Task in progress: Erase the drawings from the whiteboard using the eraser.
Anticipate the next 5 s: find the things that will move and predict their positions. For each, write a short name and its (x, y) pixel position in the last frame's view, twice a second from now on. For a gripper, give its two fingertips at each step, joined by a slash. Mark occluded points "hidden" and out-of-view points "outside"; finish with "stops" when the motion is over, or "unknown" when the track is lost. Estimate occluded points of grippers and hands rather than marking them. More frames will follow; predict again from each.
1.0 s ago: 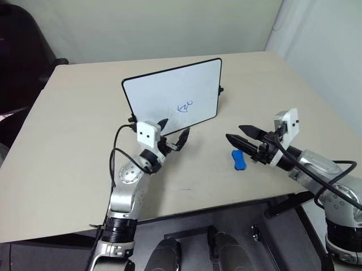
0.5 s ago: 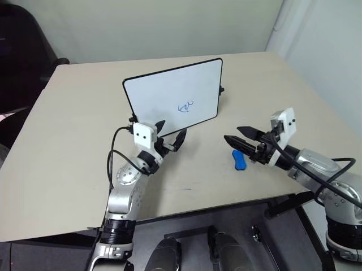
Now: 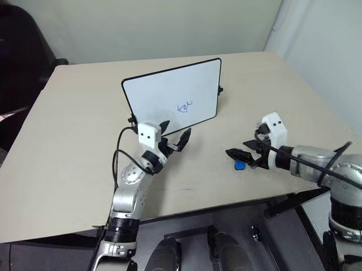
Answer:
blue bone-shaped eraser: (239, 160) (239, 160) (240, 159) (240, 158) (226, 128) (200, 113) (185, 109) (177, 113) (194, 107) (177, 111) (170, 113)
left gripper: (170, 120)/(191, 128) (167, 120)/(189, 128) (167, 119)/(189, 128) (167, 121)/(188, 128) (156, 119)/(179, 126) (154, 122)/(176, 128) stops
right gripper: (225, 151)/(243, 143) (226, 158)/(244, 152) (232, 164)/(244, 158) (238, 164)/(245, 159) (224, 134)/(231, 129) (199, 119)/(205, 115) (184, 115)/(191, 111) (176, 118)/(182, 114) (192, 112)/(198, 108) (176, 117)/(182, 113) (170, 118)/(176, 114)

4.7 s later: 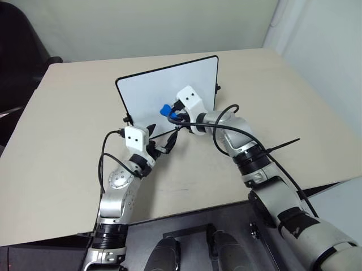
blue bone-shaped eraser: (170, 113) (170, 112) (169, 112) (177, 110) (187, 107) (176, 104) (165, 102) (176, 102) (174, 99) (198, 106) (223, 130)
right gripper: (170, 119)/(176, 115) (170, 118)/(176, 114) (170, 118)/(176, 113) (177, 115)/(183, 111) (186, 112)/(192, 107) (176, 110)/(182, 105) (166, 107)/(172, 103) (177, 107)/(182, 103) (174, 105)/(180, 101) (198, 112)/(205, 108) (221, 137)/(229, 132)

